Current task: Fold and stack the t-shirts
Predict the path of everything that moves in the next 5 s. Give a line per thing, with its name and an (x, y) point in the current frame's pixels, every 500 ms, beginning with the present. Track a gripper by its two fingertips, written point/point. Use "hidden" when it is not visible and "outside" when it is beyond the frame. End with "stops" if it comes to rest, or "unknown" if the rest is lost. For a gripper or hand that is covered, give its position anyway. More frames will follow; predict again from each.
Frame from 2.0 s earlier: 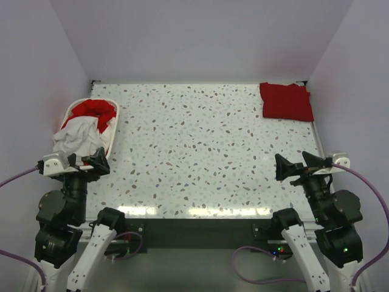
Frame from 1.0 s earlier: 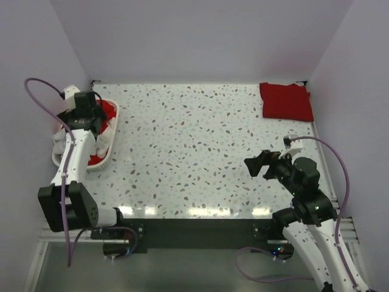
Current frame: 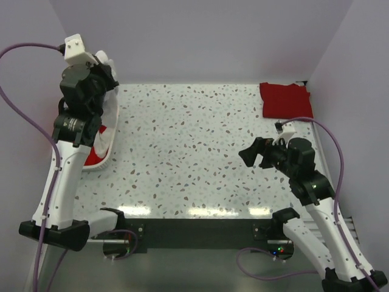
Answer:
white t-shirt: (102, 100) (181, 106) (207, 145) (207, 145) (206, 146) (204, 149) (197, 161) (194, 165) stops
robot's left gripper: (107, 66)/(108, 66) (112, 82)/(137, 81) (130, 142)/(151, 138) (148, 149)/(165, 147) (153, 147)/(171, 147) (161, 156)/(161, 156) (152, 183)/(155, 182) (159, 133)/(176, 132) (176, 121)/(186, 125) (186, 121)/(194, 124) (193, 119)/(199, 122)
robot's right gripper: (240, 152)/(258, 150) (237, 144)/(256, 141) (226, 153)/(244, 151) (231, 153)/(249, 154) (229, 157)/(246, 158) (228, 159)/(244, 160) (227, 162)/(243, 163) (231, 159)/(247, 159) (233, 161)/(249, 161) (233, 164)/(249, 164) (232, 165)/(248, 165)

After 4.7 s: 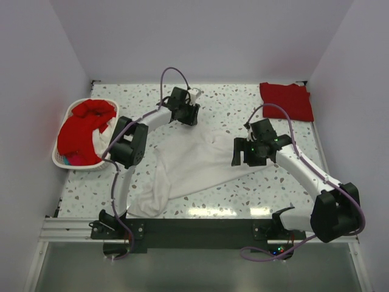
white t-shirt: (194, 165) (194, 165) (194, 165) (183, 160) (182, 159) (181, 159) (181, 159) (181, 159) (181, 157) (182, 123) (182, 90)
robot's left gripper: (190, 120)/(197, 123) (196, 120)/(201, 123) (195, 121)/(195, 121) (166, 104)/(166, 104) (154, 121)/(154, 121) (139, 115)/(139, 115) (142, 120)/(142, 120) (141, 121)/(141, 121) (141, 121)/(141, 121) (139, 119)/(139, 119) (115, 54)/(115, 54)
robot's right gripper: (232, 164)/(249, 165) (231, 166)/(247, 166) (232, 165)/(248, 165) (245, 146)/(261, 150) (248, 131)/(261, 136) (241, 120)/(253, 123) (230, 114)/(240, 114) (227, 119)/(235, 117) (227, 118)/(232, 117) (230, 117)/(230, 117) (264, 57)/(265, 57)

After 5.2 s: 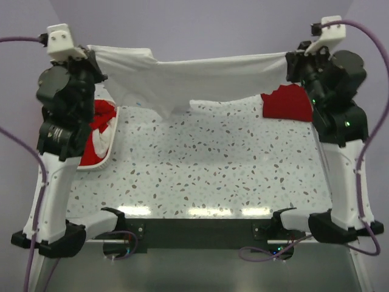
white t-shirt: (182, 78) (185, 121) (193, 154) (202, 162) (202, 160) (202, 162) (202, 167) stops
robot's left gripper: (92, 50)/(92, 50) (35, 61)/(35, 61) (143, 86)/(143, 86) (159, 103)/(159, 103) (157, 99)/(157, 99) (150, 108)/(150, 108) (148, 126)/(148, 126) (148, 129)/(148, 129) (148, 137)/(148, 137) (137, 142)/(155, 142) (129, 139)/(150, 138)
robot's right gripper: (289, 53)/(289, 53) (325, 83)/(325, 83) (264, 111)/(265, 111) (256, 120)/(256, 120) (260, 113)/(260, 113) (261, 117)/(261, 117) (264, 123)/(264, 123) (267, 124)/(267, 124) (266, 135)/(266, 135) (258, 136)/(271, 137) (201, 124)/(214, 122)

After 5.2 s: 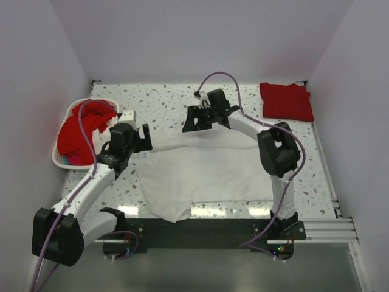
robot's right gripper: (183, 130)/(194, 129) (173, 136)/(182, 136) (171, 139)/(177, 139) (173, 155)/(179, 154) (170, 161)/(175, 158) (172, 168)/(178, 163) (160, 148)/(169, 142) (158, 152)/(165, 148) (159, 159)/(166, 156) (161, 172)/(168, 167) (167, 168)/(175, 159)

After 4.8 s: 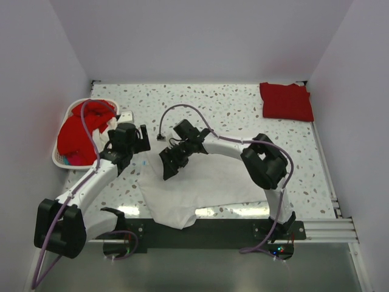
white t-shirt: (204, 175) (204, 175) (204, 175) (204, 175) (204, 175) (204, 175) (204, 173) (204, 172) (203, 168) (204, 155) (204, 155)
robot's left gripper: (124, 144)/(145, 141) (141, 149)/(155, 147) (140, 151)/(156, 148) (138, 151)/(155, 148) (138, 151)/(155, 148) (146, 144)/(155, 142) (149, 142)/(155, 141) (146, 142)/(155, 140) (147, 136)/(158, 134) (146, 121)/(162, 118) (138, 157)/(155, 153)
robot's right gripper: (165, 178)/(172, 171) (175, 154)/(181, 150) (175, 152)/(180, 149) (181, 157)/(183, 156) (190, 163)/(192, 162) (226, 133)/(233, 132) (257, 144)/(263, 146) (261, 140)/(267, 143) (256, 132)/(262, 136) (253, 119)/(263, 123) (230, 143)/(245, 144)

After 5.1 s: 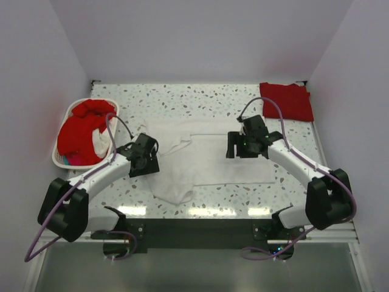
robot's left gripper: (139, 174)/(154, 170) (142, 185)/(152, 181) (145, 186)/(153, 184) (149, 185)/(149, 185) (147, 185)/(147, 185) (146, 186)/(146, 186) (147, 186)/(147, 186) (146, 187)/(146, 187) (145, 171)/(145, 171) (144, 158)/(144, 158) (145, 153)/(145, 153)
robot's right gripper: (227, 156)/(242, 156) (229, 168)/(244, 167) (229, 170)/(244, 170) (240, 172)/(256, 172) (265, 174)/(280, 181) (266, 183)/(275, 190) (263, 184)/(271, 190) (267, 187)/(267, 187) (268, 170)/(268, 170) (266, 161)/(266, 161) (267, 159)/(267, 159)

